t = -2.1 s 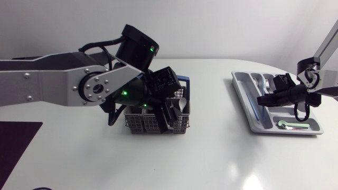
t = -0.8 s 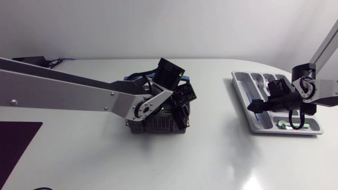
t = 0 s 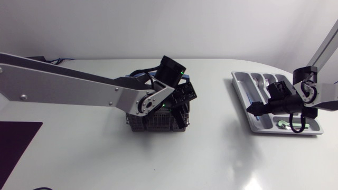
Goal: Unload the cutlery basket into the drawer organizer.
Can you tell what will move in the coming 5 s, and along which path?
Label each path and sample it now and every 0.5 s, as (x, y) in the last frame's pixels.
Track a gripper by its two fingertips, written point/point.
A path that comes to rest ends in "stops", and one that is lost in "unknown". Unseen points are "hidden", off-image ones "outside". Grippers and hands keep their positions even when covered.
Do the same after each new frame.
robot's left gripper: (185, 99)/(187, 105) (180, 89)/(184, 96) (166, 98)/(169, 105) (161, 99)/(164, 106) (161, 100)/(164, 107) (161, 100)/(164, 106) (161, 100)/(164, 107) (161, 99)/(164, 106) (169, 95)/(174, 105) (178, 88)/(183, 98) (181, 89)/(185, 98)
robot's right gripper: (245, 111)/(259, 110) (217, 105)/(230, 93) (180, 112)/(191, 97) (172, 107)/(183, 93) (174, 105)/(184, 91) (178, 105)/(183, 99) (176, 107)/(178, 104) (181, 104)/(182, 103) (195, 104)/(205, 94) (199, 114)/(210, 104) (202, 114)/(213, 103)

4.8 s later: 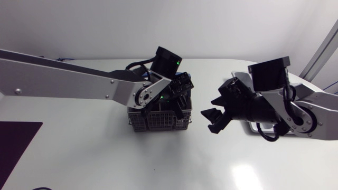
gray cutlery basket with blue handle: (160, 103) (160, 103) (160, 103) (157, 105) (155, 107) (155, 107) (155, 107) (155, 107) (155, 107) (156, 108) (157, 111)
robot's left gripper: (181, 88)/(185, 97) (180, 91)/(184, 99) (182, 94)/(184, 99) (182, 105)/(183, 108) (174, 101)/(178, 108) (169, 96)/(175, 104) (171, 95)/(177, 103) (170, 99)/(176, 105) (171, 97)/(178, 105) (174, 98)/(178, 103) (179, 105)/(182, 109)
robot's right gripper: (201, 114)/(212, 104) (203, 115)/(214, 105) (203, 116)/(215, 105) (203, 116)/(214, 105) (203, 116)/(214, 105) (203, 116)/(214, 106) (202, 118)/(213, 107) (201, 121)/(212, 111) stops

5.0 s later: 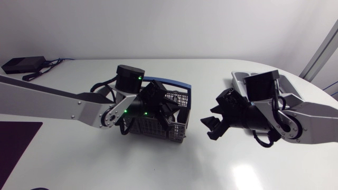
white plastic spoon: (176, 116) (176, 116) (176, 115) (177, 115) (178, 115) (181, 117) (180, 108) (179, 106) (181, 126) stops
robot's left gripper: (179, 105)/(182, 109) (177, 106)/(180, 110) (177, 108)/(179, 112) (178, 106)/(181, 111) (180, 107)/(182, 112) (183, 112)/(183, 112) (182, 99)/(182, 100) (179, 79)/(181, 81) (178, 85)/(180, 88) (178, 116)/(180, 125) (180, 117)/(180, 128)
robot's right gripper: (201, 122)/(211, 112) (201, 122)/(212, 112) (201, 123)/(211, 112) (200, 123)/(211, 112) (200, 123)/(211, 112) (200, 123)/(210, 113) (198, 124)/(209, 114) (200, 118)/(211, 106) (194, 109)/(207, 97) (199, 117)/(212, 105) (201, 121)/(213, 109)

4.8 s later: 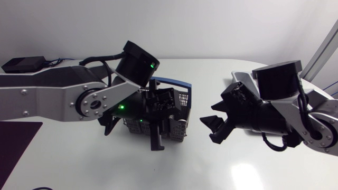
white plastic spoon: (181, 126) (181, 126) (181, 125) (180, 124) (182, 117) (185, 106) (187, 94) (189, 93) (189, 93) hidden (209, 106)
robot's left gripper: (180, 115)/(180, 125) (182, 115)/(182, 127) (184, 117)/(183, 126) (184, 120)/(184, 121) (179, 107)/(179, 107) (178, 88)/(178, 88) (183, 83)/(183, 83) (184, 82)/(184, 82) (184, 83)/(184, 83) (183, 84)/(185, 86) (172, 55)/(188, 63)
robot's right gripper: (200, 121)/(212, 109) (201, 123)/(214, 110) (203, 123)/(215, 110) (204, 125)/(216, 112) (205, 125)/(217, 112) (200, 122)/(213, 107) (185, 112)/(200, 96) (184, 105)/(193, 95) (185, 97)/(189, 93) (187, 97)/(188, 96) (190, 106)/(191, 105)

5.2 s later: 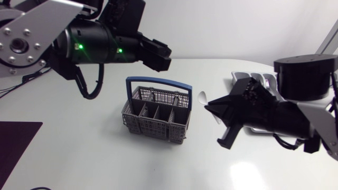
gray cutlery basket with blue handle: (157, 112) (157, 112) (157, 112) (157, 112) (157, 112) (157, 112) (157, 112) (157, 110) (155, 105) (156, 103) (158, 103)
white plastic spoon: (209, 106) (246, 120) (277, 120) (292, 124) stops
robot's left gripper: (155, 44)/(172, 52) (126, 55)/(145, 66) (109, 70)/(128, 82) (104, 75)/(123, 87) (93, 80)/(112, 92) (97, 91)/(114, 102) (108, 103)/(122, 115) (113, 106)/(125, 117) (114, 106)/(127, 117) (117, 104)/(129, 115) (117, 103)/(130, 115)
robot's right gripper: (206, 108)/(206, 107) (243, 121)/(244, 120) (275, 118)/(276, 118) (290, 125)/(290, 124) (293, 127)/(295, 115) (270, 114)/(278, 95) (211, 124)/(219, 107) (188, 119)/(198, 105) (186, 108)/(196, 96) (187, 107)/(198, 96) (188, 109)/(199, 97)

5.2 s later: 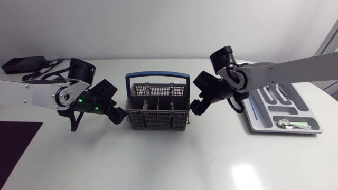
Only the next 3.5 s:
robot's left gripper: (118, 103)/(130, 115) (118, 103)/(130, 114) (118, 103)/(131, 115) (109, 98)/(123, 111) (82, 84)/(101, 95) (64, 82)/(87, 91) (48, 81)/(77, 89) (35, 90)/(67, 94)
robot's right gripper: (189, 109)/(199, 97) (189, 109)/(199, 97) (189, 108)/(200, 96) (196, 111)/(208, 98) (213, 101)/(230, 85) (237, 91)/(261, 79) (258, 99)/(289, 88) (267, 107)/(300, 101)

